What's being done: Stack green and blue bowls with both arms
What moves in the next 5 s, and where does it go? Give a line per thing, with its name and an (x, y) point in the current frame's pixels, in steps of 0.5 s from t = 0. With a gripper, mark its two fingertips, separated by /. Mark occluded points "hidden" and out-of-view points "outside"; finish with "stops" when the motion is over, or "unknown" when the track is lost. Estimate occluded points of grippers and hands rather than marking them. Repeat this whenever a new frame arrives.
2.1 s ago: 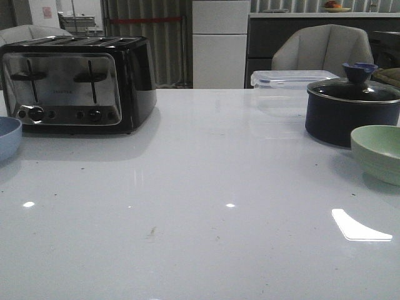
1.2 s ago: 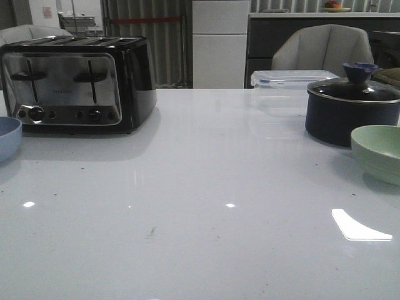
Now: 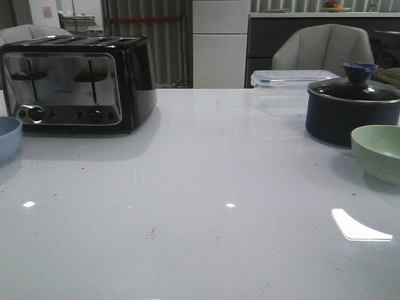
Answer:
green bowl: (380, 154) (380, 154) (380, 154) (380, 154) (380, 154) (380, 154) (380, 154) (380, 153) (367, 124) (315, 127) (241, 159)
robot's right gripper: outside outside outside outside outside outside outside outside outside (300, 101)/(311, 100) (226, 148)/(236, 147)

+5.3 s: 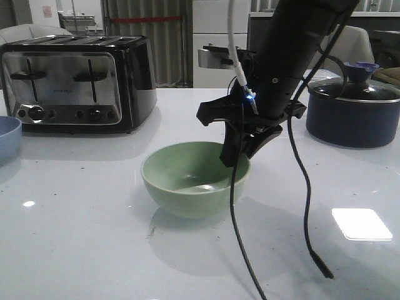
blue bowl: (9, 138) (9, 138) (9, 138) (9, 138) (9, 138) (9, 138) (9, 138) (9, 138) (9, 138) (9, 129) (18, 57)
robot's right gripper: (225, 168)/(235, 166) (219, 150)/(241, 146) (279, 47)/(305, 42) outside outside stops

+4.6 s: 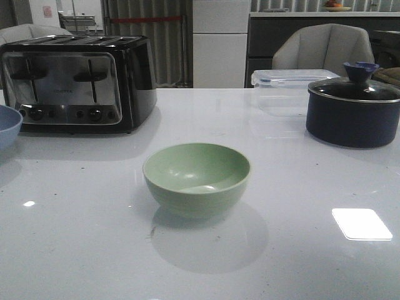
green bowl: (196, 180) (196, 180) (196, 180) (196, 180) (196, 180) (196, 180) (196, 180) (204, 184) stops
blue bowl: (9, 126) (21, 32) (89, 67) (158, 104) (199, 134) (198, 151) (198, 159) (204, 167) stops
robot's left gripper: outside outside (85, 45)/(92, 44) (160, 108)/(167, 108) (171, 136)/(177, 137) (170, 144)/(177, 145) (171, 152)/(177, 153) (163, 153)/(186, 158) (144, 31)/(169, 31) outside outside

